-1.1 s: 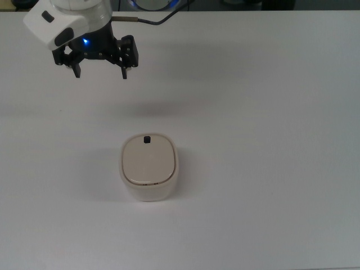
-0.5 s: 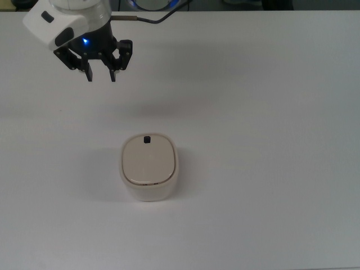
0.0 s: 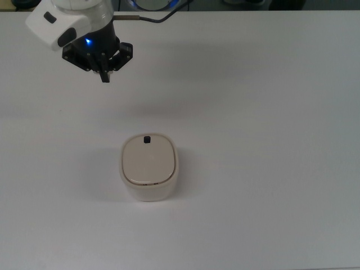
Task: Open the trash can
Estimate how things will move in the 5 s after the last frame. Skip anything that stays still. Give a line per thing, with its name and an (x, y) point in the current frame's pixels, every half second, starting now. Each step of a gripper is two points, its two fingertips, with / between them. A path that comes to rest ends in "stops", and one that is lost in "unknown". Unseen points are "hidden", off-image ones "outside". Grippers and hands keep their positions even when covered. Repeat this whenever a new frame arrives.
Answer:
beige trash can lid: (148, 160) (148, 160) (148, 160) (149, 160) (149, 159) (148, 167) stops
black robot gripper: (104, 82)/(107, 82) (130, 123)/(134, 123) (143, 147)/(147, 147) (150, 153)/(154, 152) (151, 146)/(155, 146) (131, 109)/(147, 108) (102, 76)/(139, 75) (86, 65)/(133, 65) stops

